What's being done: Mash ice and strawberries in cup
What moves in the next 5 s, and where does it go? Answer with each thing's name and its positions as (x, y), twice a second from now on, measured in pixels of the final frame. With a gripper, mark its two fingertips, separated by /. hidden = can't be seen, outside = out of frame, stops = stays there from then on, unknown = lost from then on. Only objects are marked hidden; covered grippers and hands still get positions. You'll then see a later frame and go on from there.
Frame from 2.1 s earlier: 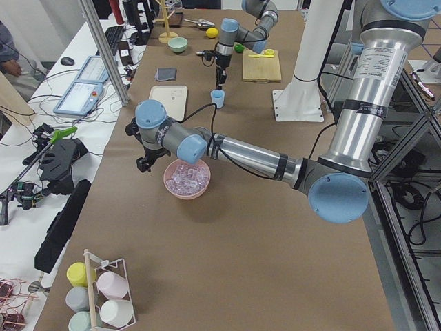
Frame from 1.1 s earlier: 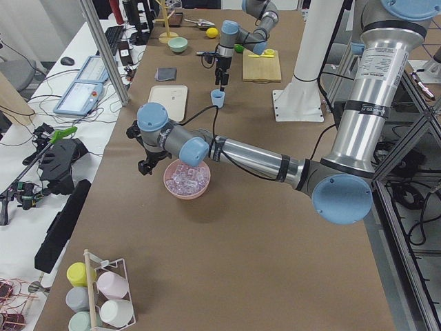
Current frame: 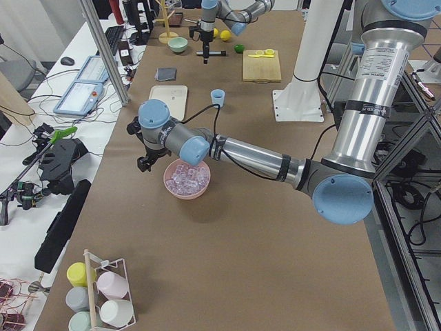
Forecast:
robot's left gripper: (149, 170)/(168, 156) (150, 175)/(168, 160) (149, 181)/(167, 165) (150, 188)/(168, 171) (149, 188)/(168, 172) (146, 188)/(164, 172) (142, 190)/(162, 175) (140, 191)/(160, 177) stops
robot's right gripper: (203, 63)/(203, 57) (198, 49)/(199, 42) (200, 42)/(200, 34) (199, 43)/(200, 36) (198, 46)/(200, 39) (199, 51)/(200, 43) (201, 53)/(202, 46) (202, 54)/(203, 47) stops

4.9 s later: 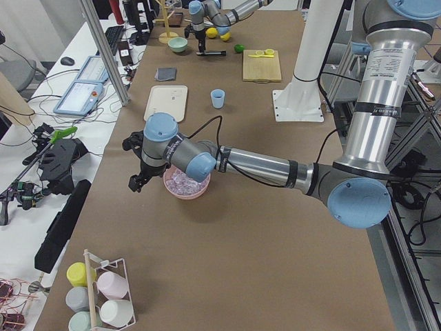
metal muddler with black tip: (211, 53) (211, 53) (208, 51) (202, 46) (192, 37) (183, 29) (179, 33) (183, 41) (190, 47) (198, 53) (204, 58)
robot's left gripper: (138, 190)/(159, 177) (138, 190)/(159, 177) (137, 190)/(158, 177) (136, 187)/(157, 174) (136, 185)/(156, 172) (136, 191)/(156, 177) (139, 198)/(158, 183) (143, 204)/(161, 187) (145, 212)/(162, 194) stops
robot's right gripper: (202, 55)/(203, 49) (202, 55)/(202, 50) (200, 54)/(200, 52) (189, 44)/(190, 42) (177, 32)/(178, 30) (170, 21)/(170, 19) (167, 24)/(167, 23) (174, 37)/(174, 36) (182, 40)/(182, 38) (191, 43)/(191, 41) (199, 48)/(198, 46)

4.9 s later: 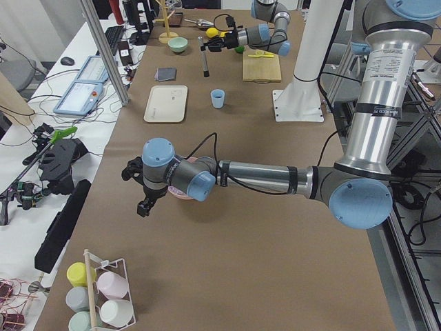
metal muddler with black tip: (203, 57) (205, 63) (206, 69) (209, 74) (212, 77) (214, 80) (216, 81) (214, 76) (213, 71) (212, 72) (212, 77)
robot's left gripper: (146, 214)/(162, 196) (147, 215)/(162, 197) (146, 216)/(162, 198) (147, 217)/(162, 199) (148, 219)/(163, 201) (151, 222)/(165, 204) stops
robot's right gripper: (198, 47)/(198, 45) (200, 53)/(200, 51) (200, 62)/(200, 59) (202, 66)/(201, 63) (207, 70)/(206, 67) (210, 73)/(210, 70) (210, 74)/(210, 71) (209, 73)/(208, 70) (207, 63)/(207, 60) (206, 63)/(205, 60) (206, 69)/(205, 66)

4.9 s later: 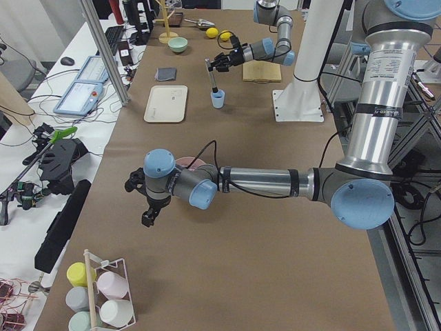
metal muddler with black tip: (212, 76) (213, 81) (214, 80) (211, 75) (203, 65) (200, 58) (199, 52) (198, 46) (203, 48) (208, 50) (211, 52)
robot's left gripper: (151, 224)/(166, 205) (150, 225)/(165, 206) (150, 225)/(165, 206) (150, 224)/(164, 205) (149, 222)/(164, 203) (142, 211)/(158, 194) (139, 200)/(157, 184) (137, 195)/(155, 179) stops
robot's right gripper: (206, 68)/(205, 65) (207, 73)/(207, 70) (208, 75)/(207, 72) (208, 67)/(207, 64) (196, 58)/(194, 55) (184, 49)/(183, 48) (183, 48)/(183, 47) (188, 43)/(189, 42) (196, 50)/(197, 48) (202, 53)/(201, 50) (201, 54)/(201, 51)

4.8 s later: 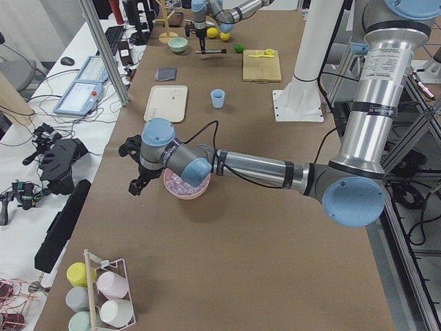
robot's left gripper: (138, 194)/(156, 178) (138, 193)/(156, 178) (138, 193)/(156, 177) (138, 194)/(156, 178) (140, 199)/(156, 182) (141, 214)/(154, 193) (138, 225)/(149, 203) (138, 240)/(146, 217) (141, 245)/(146, 222) (140, 241)/(146, 218) (143, 234)/(148, 210)
robot's right gripper: (202, 53)/(202, 50) (201, 54)/(201, 51) (201, 55)/(201, 50) (195, 47)/(195, 39) (188, 26)/(189, 19) (196, 17)/(196, 9) (203, 15)/(202, 7) stops

